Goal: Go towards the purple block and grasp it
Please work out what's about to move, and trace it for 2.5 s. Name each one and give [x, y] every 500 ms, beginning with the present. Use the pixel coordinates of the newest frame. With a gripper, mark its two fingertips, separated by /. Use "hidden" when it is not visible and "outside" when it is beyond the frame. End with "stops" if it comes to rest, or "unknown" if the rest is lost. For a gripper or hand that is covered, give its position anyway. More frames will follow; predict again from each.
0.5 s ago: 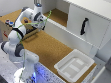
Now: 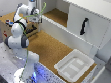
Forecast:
gripper: [35, 20]/[29, 19] [32, 16]/[26, 17] [30, 16]/[24, 17] [28, 17]/[23, 19] [29, 17]/[24, 19] [29, 18]/[24, 19]

